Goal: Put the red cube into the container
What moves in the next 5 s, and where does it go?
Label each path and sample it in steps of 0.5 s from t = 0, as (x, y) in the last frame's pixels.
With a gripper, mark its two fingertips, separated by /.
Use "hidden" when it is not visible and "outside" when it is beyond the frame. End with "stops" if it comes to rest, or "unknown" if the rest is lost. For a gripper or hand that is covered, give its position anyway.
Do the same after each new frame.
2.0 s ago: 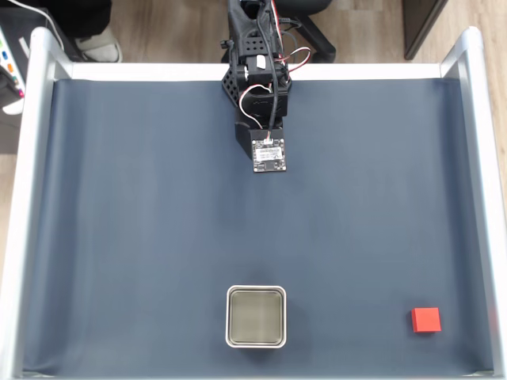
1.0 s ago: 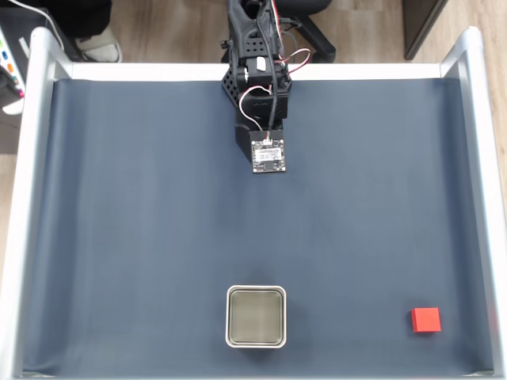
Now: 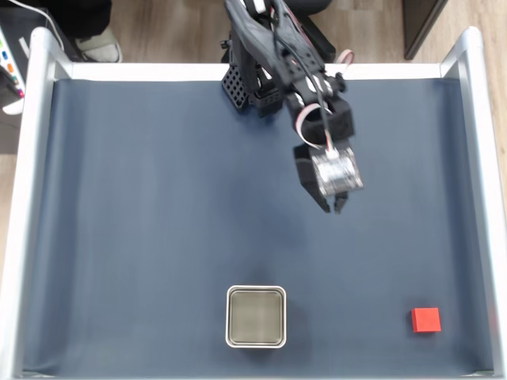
red cube: (425, 320) (425, 320) (425, 320) (425, 320) (425, 320) (425, 320) (427, 320) (425, 327) (422, 324) (387, 316) (330, 305)
gripper: (336, 212)/(336, 212) (369, 251)/(397, 252) (403, 278)/(438, 275) (406, 297)/(438, 288) (398, 309)/(429, 299) (401, 317)/(433, 307) (407, 322)/(435, 313) (407, 322)/(424, 316) (406, 320)/(421, 315) (399, 304)/(415, 299) (347, 286)/(365, 282)

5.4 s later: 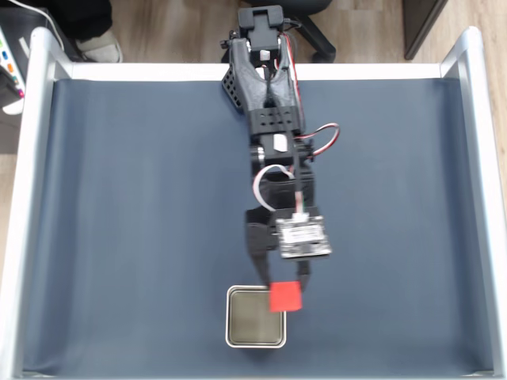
red cube: (285, 296) (247, 305) (249, 312) (251, 313) (254, 314) (255, 315) (269, 309) stops
gripper: (280, 297)/(299, 296) (242, 307)/(260, 309) (244, 313)/(261, 316) (257, 317)/(274, 318) (257, 318)/(274, 320) (247, 317)/(270, 320) (247, 319)/(272, 322) (247, 317)/(261, 319) (268, 260)/(268, 260) (270, 211)/(270, 211) (266, 197)/(266, 197)

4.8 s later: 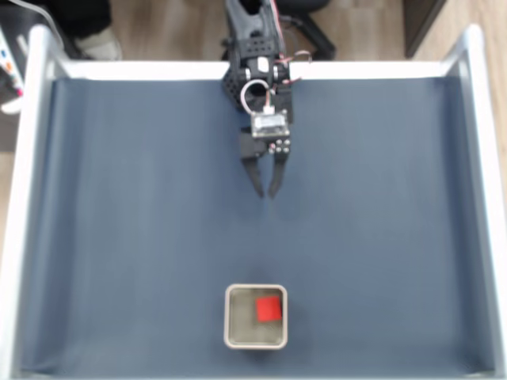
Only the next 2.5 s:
gripper: (268, 203)/(268, 203) (263, 184)/(263, 184) (260, 167)/(260, 167) (259, 160)/(259, 160) stops

